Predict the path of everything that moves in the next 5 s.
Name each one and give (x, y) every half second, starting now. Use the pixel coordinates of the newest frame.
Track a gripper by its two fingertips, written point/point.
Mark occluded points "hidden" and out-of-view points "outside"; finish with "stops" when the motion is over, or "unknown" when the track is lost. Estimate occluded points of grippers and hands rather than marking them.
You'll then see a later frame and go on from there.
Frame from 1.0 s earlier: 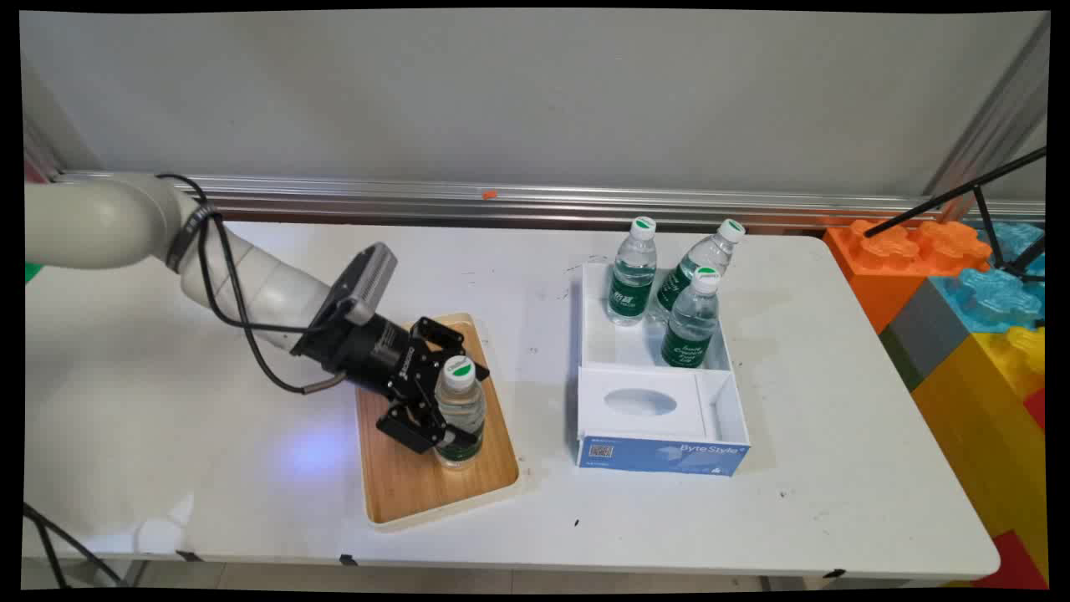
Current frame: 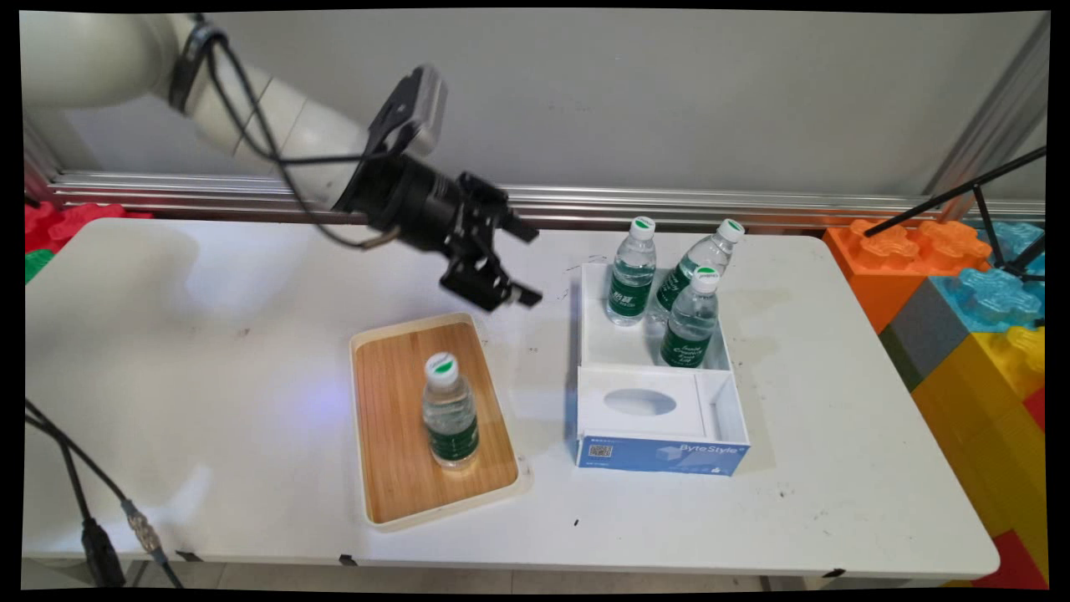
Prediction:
water bottle with green label: (632, 273) (632, 273) (632, 273) (632, 273) (632, 273) (632, 272) (631, 266) (623, 244) (568, 228) (472, 237) (425, 263)
black robot gripper: (538, 299)/(535, 234) (558, 248)/(546, 193) (572, 252)/(562, 204) (598, 276)/(591, 230) (629, 286)/(621, 242) (643, 284)/(635, 241) (647, 271)/(641, 239) (640, 248)/(634, 216) (586, 231)/(584, 197) (489, 242)/(490, 205) (441, 270)/(442, 231)

